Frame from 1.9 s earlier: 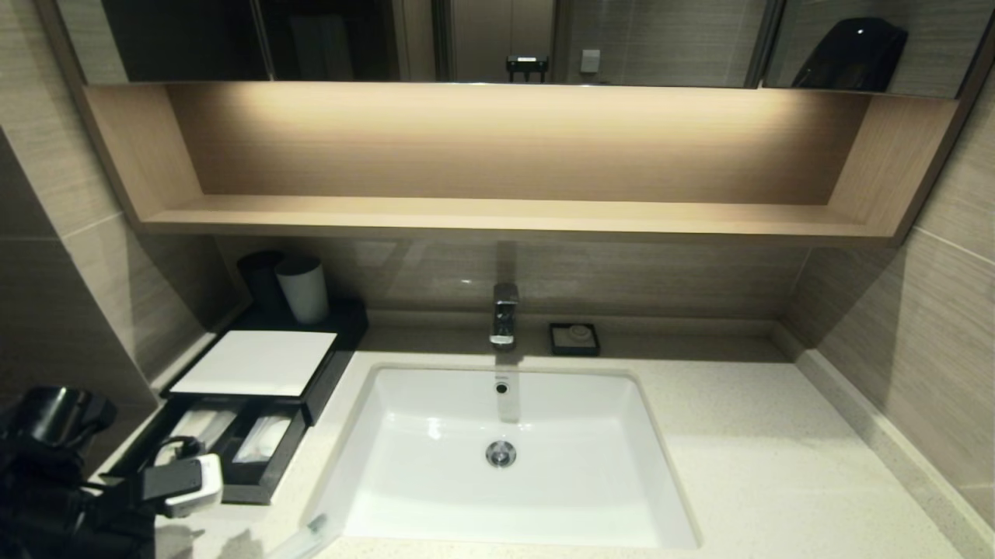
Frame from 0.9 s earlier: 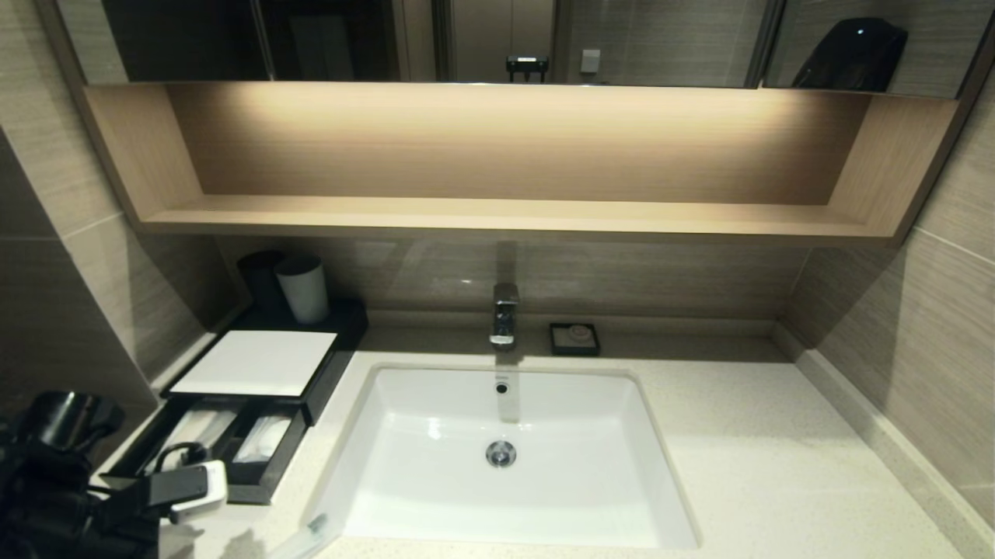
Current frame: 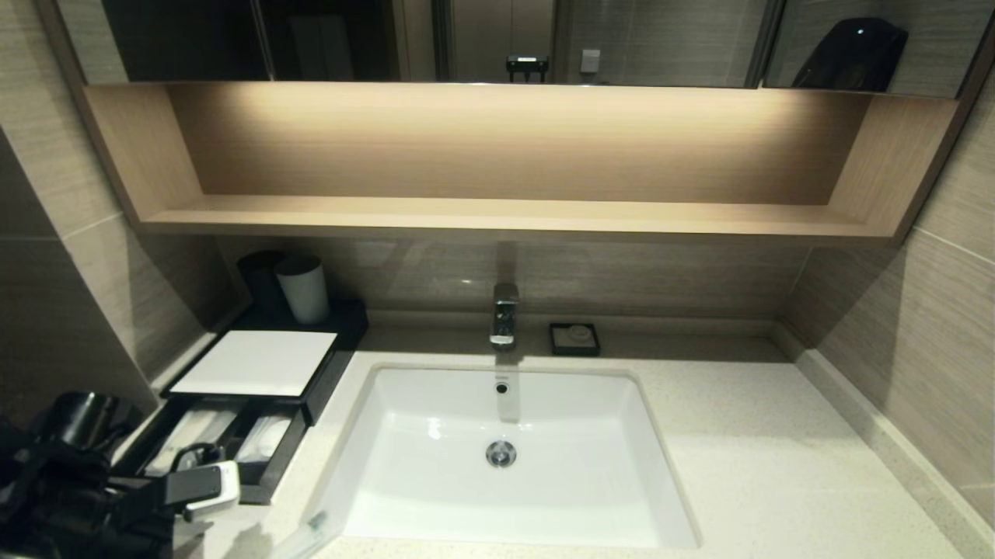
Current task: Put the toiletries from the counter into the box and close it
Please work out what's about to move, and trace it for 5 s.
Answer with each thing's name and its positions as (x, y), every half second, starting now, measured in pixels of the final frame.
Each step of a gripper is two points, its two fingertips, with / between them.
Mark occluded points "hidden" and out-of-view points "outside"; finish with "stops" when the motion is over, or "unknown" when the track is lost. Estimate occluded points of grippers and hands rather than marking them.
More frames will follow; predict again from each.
robot's left gripper: (201, 518)/outside (201, 518)/outside (201, 511)/outside (200, 509)/outside (202, 507)/outside (207, 510)/outside (204, 510)/outside (207, 502)/outside (199, 486)/outside (176, 510)/outside (121, 507)/outside

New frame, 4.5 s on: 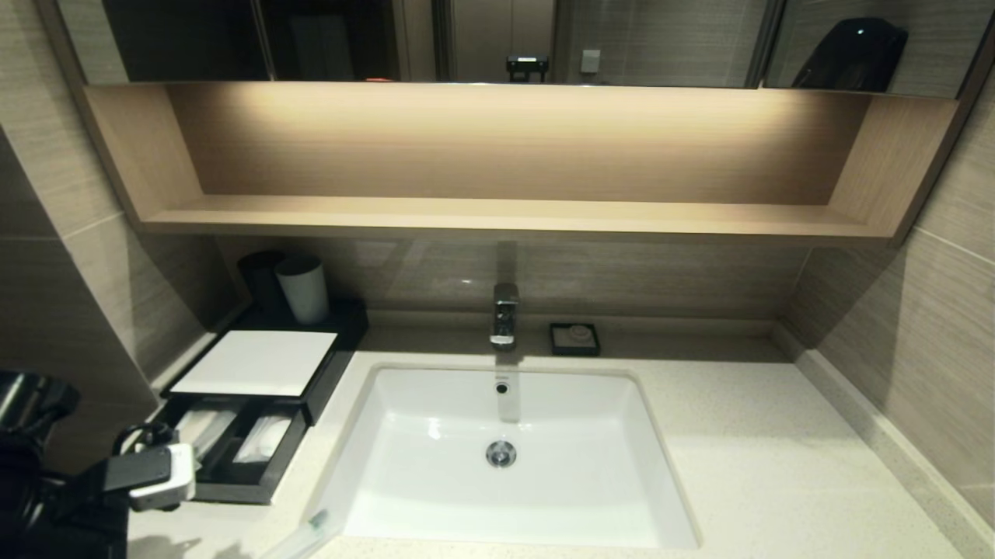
robot's left gripper: (174, 511)/outside (116, 505)/outside (100, 483)/outside (106, 488)/outside (106, 500)/outside (127, 491)/outside (145, 495)/outside (164, 509)/outside (166, 521)/outside (234, 465)/outside (260, 469)/(264, 557)

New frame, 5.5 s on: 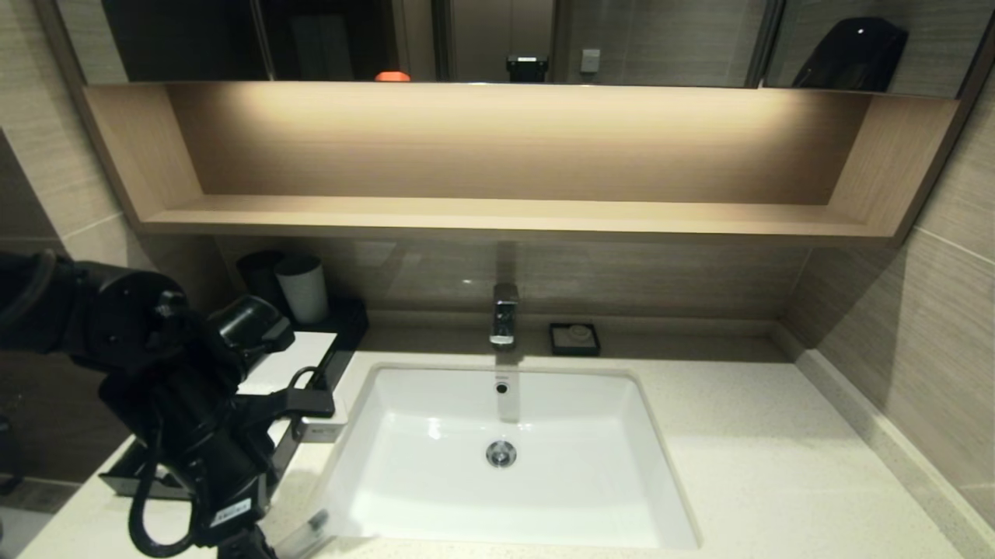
robot's left gripper: (269, 481)/outside (210, 516)/outside outside outside outside outside outside (203, 557)/outside (256, 542)/(257, 544) (281, 553)/(282, 554) (299, 533)/(300, 535)

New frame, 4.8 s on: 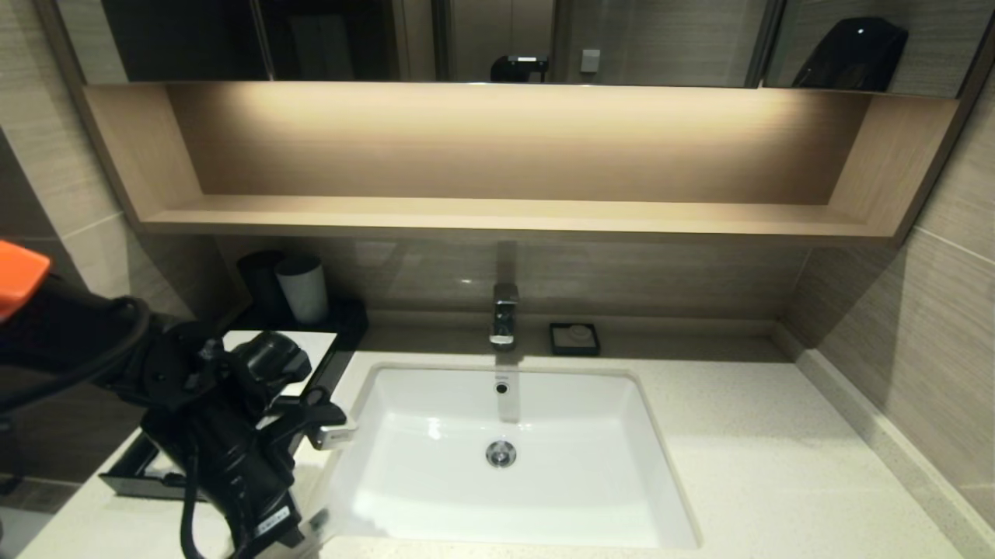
robot's left gripper: (293, 540)/(293, 542) (302, 513)/(311, 537) (294, 500)/(313, 553) (294, 497)/outside (299, 493)/outside (300, 487)/(324, 555) (302, 487)/(326, 554) (304, 484)/(328, 551) (305, 485)/(329, 551) (309, 496)/(324, 538) (315, 517)/(315, 519)

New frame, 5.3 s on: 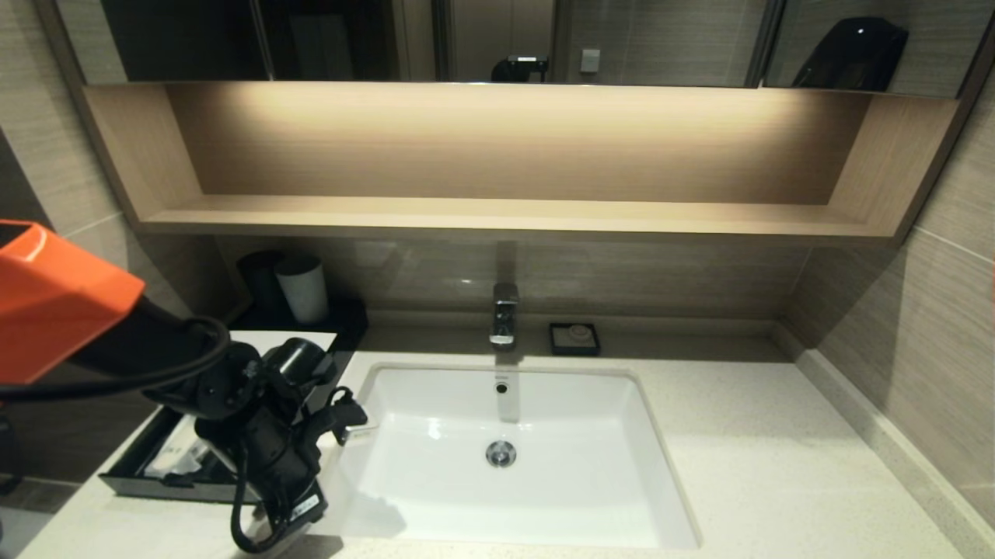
wrapped toothbrush packet with green label: (271, 551) (261, 541) (253, 520) (238, 512) (209, 508) (169, 506) (146, 497) (132, 498) (133, 495) (138, 493) (146, 491)
robot's left gripper: (314, 514)/(315, 516) (317, 490)/(318, 492) (305, 456)/(306, 457) (281, 440)/(283, 441) (243, 428)/(245, 429) (199, 435)/(201, 435) (182, 425)/(185, 426) (174, 439)/(176, 439) (179, 439)/(181, 439) (188, 438)/(190, 439) (193, 442)/(195, 442)

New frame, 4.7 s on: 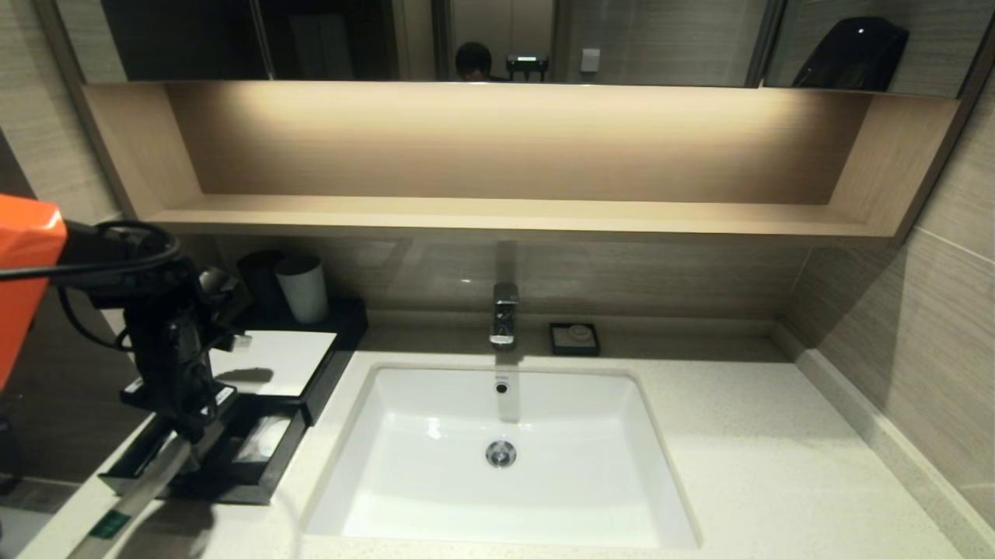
wrapped toothbrush packet with green label: (141, 492) (150, 491) (158, 489) (166, 484) (175, 476) stops
robot's left gripper: (190, 440)/(192, 441) (197, 441)/(199, 442) (204, 440)/(206, 441) (212, 431)/(214, 432) (218, 425)/(220, 425) (215, 416)/(241, 425) (197, 396)/(248, 414) (160, 375)/(229, 395) (118, 420)/(143, 425) (66, 493)/(68, 493) (70, 529)/(72, 529)

